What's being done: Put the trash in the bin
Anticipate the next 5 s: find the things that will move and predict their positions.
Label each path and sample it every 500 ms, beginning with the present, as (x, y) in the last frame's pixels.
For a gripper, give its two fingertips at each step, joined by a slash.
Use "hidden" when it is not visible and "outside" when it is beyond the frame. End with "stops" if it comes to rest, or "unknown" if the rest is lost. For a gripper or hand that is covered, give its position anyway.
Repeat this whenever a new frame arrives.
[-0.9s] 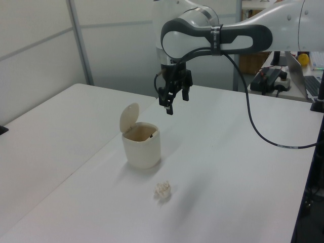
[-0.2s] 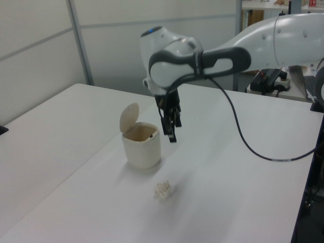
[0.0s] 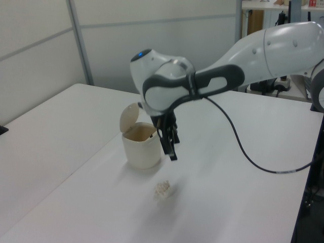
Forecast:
crumpled white paper ball: (163, 190) (163, 190) (163, 190) (162, 142) (157, 116) (146, 124) hidden hidden hidden hidden hidden
gripper: (177, 144)/(175, 160) (169, 176)/(169, 194) (168, 183)/(168, 195) (164, 148)/(162, 154) (168, 111)/(164, 116) (149, 119)/(144, 124) (150, 115)/(138, 125) (180, 94)/(166, 104) (193, 89)/(177, 99) (190, 92)/(176, 104) (197, 90)/(183, 101)

